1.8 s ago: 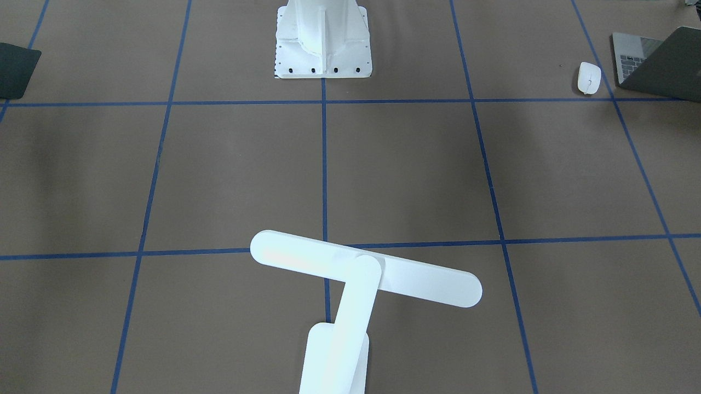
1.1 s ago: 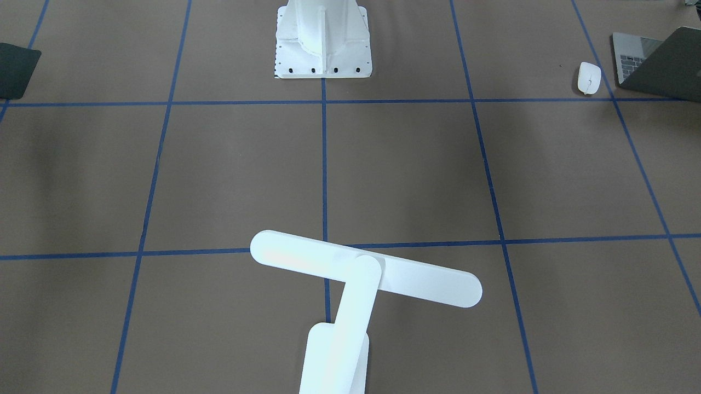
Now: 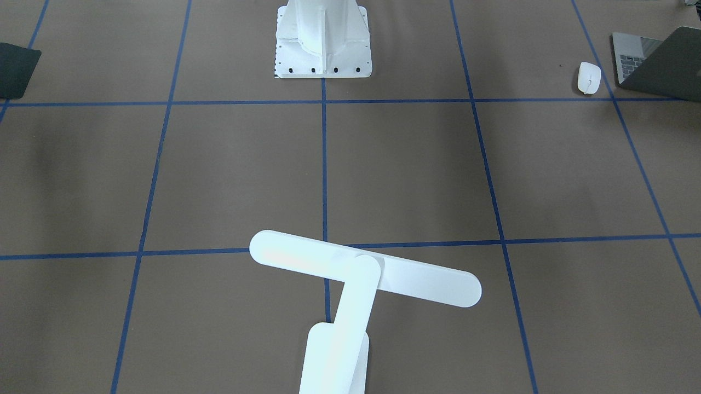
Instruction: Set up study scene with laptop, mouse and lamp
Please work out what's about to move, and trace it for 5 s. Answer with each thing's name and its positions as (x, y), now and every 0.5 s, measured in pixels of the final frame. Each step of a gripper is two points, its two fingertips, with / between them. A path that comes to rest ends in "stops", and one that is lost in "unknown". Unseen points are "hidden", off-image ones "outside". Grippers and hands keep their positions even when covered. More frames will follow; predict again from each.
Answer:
grey laptop: (670, 66) (670, 66) (670, 66) (670, 66) (670, 66) (670, 66) (677, 66) (672, 96) (664, 129) (583, 148) (470, 160)
robot's left gripper: outside outside outside outside outside outside outside outside outside (648, 136)/(648, 138) (477, 128)/(477, 130)
robot's right gripper: outside outside (0, 171)/outside (11, 170)/outside (13, 170)/outside (14, 170)/outside (14, 170)/outside (16, 170)/outside stops

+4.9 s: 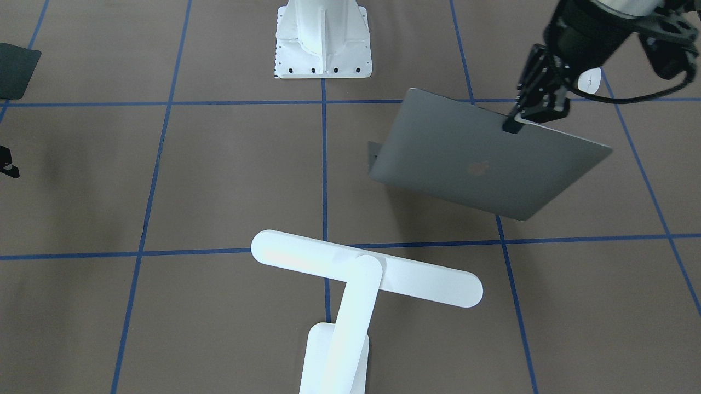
grey laptop: (485, 154) (414, 179) (346, 203) (340, 209) (334, 216) stops
robot's left gripper: (508, 129)/(508, 131) (400, 153)/(400, 155) (349, 192)/(349, 194) (339, 225)/(339, 227) (336, 230)/(336, 232) (341, 210)/(340, 235) (399, 159)/(393, 189) (461, 122)/(442, 147) (519, 121)/(487, 136) (603, 135)/(561, 141) (649, 144)/(605, 145)
robot's right gripper: (16, 175)/outside (15, 176)/outside (15, 177)/outside (15, 177)/outside (14, 178)/outside (14, 178)/outside (15, 179)/outside (14, 179)/outside (6, 169)/outside outside outside

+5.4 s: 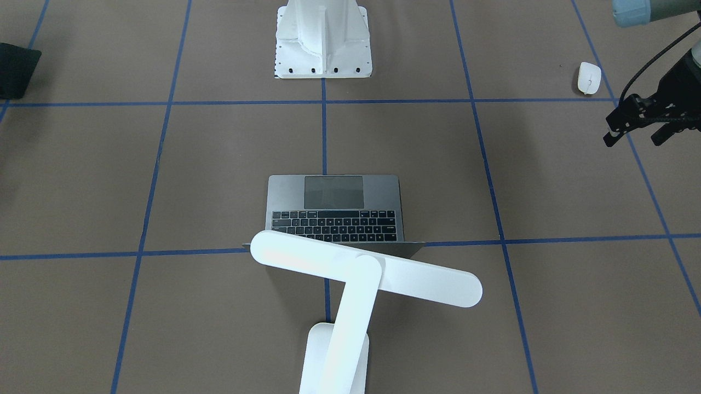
black mouse pad: (11, 71) (11, 71) (11, 71) (12, 70) (14, 69) (15, 67) (17, 66) (17, 67) (26, 69) (36, 74) (42, 102)
robot's left gripper: (653, 143)/(608, 144) (653, 141)/(607, 141) (652, 138)/(607, 138) (651, 135)/(606, 135) (650, 131)/(605, 131) stops
robot's right gripper: (2, 93)/outside (21, 84)/outside (17, 79)/outside (12, 73)/outside (10, 68)/outside (12, 70)/outside (12, 75)/(4, 87) (14, 80)/(11, 86) (28, 81)/(28, 81) (35, 84)/(35, 84) (32, 102)/(32, 103)

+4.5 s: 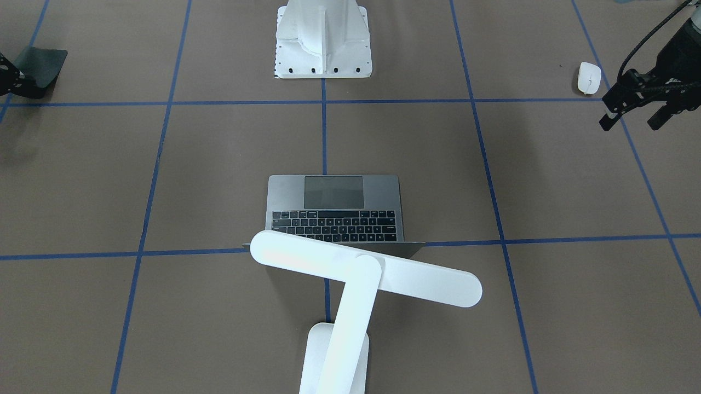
black mouse pad: (36, 72) (41, 100) (48, 127) (59, 149) (70, 172) (79, 183) (93, 192) (142, 210) (162, 220) (173, 227) (184, 234)
robot's right gripper: (35, 83)/(35, 83) (32, 101)/(32, 101) (40, 131)/(40, 131) (62, 158)/(62, 158) (55, 168)/(55, 169) (40, 177)/(40, 177) (82, 189)/(82, 189) (134, 214)/(134, 214) (165, 237)/(165, 237) (189, 245)/(185, 244) (210, 253)/(172, 248)

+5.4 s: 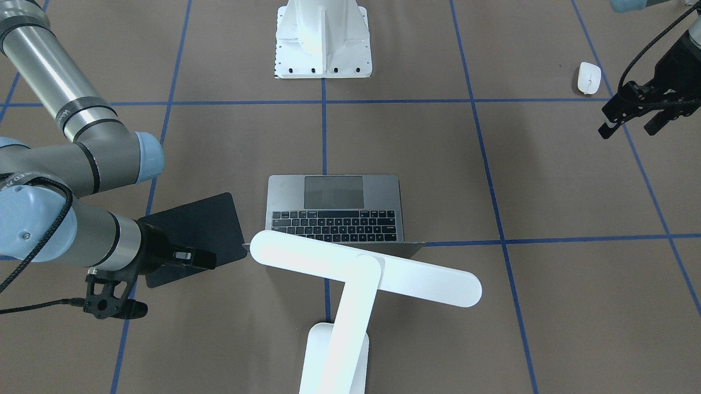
robot's left gripper: (647, 133)/(604, 135) (646, 133)/(603, 136) (654, 135)/(608, 131) (667, 120)/(626, 112) (650, 100)/(614, 90) (639, 93)/(605, 82) (624, 103)/(593, 92) (613, 97)/(583, 85) (611, 89)/(581, 79) (609, 88)/(579, 78) (605, 86)/(576, 76)
robot's right gripper: (213, 264)/(172, 259) (170, 261)/(129, 256) (76, 241)/(35, 241) (17, 203)/outside (10, 196)/outside (10, 197)/outside (13, 197)/outside (15, 197)/outside (17, 197)/outside stops

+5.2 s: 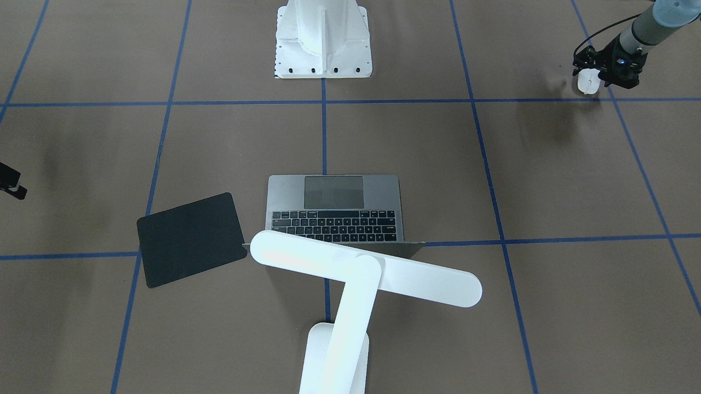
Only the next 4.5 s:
white computer mouse: (589, 78) (589, 78) (582, 81) (558, 89) (535, 98) (469, 108) (391, 121) (289, 154) (218, 183) (204, 208)
robot's left gripper: (604, 86)/(575, 75) (602, 85)/(574, 76) (594, 85)/(575, 78) (578, 91)/(560, 83) (541, 105)/(524, 96) (488, 115)/(470, 105) (402, 122)/(380, 115) (296, 148)/(271, 145) (232, 184)/(206, 183) (221, 210)/(194, 208)

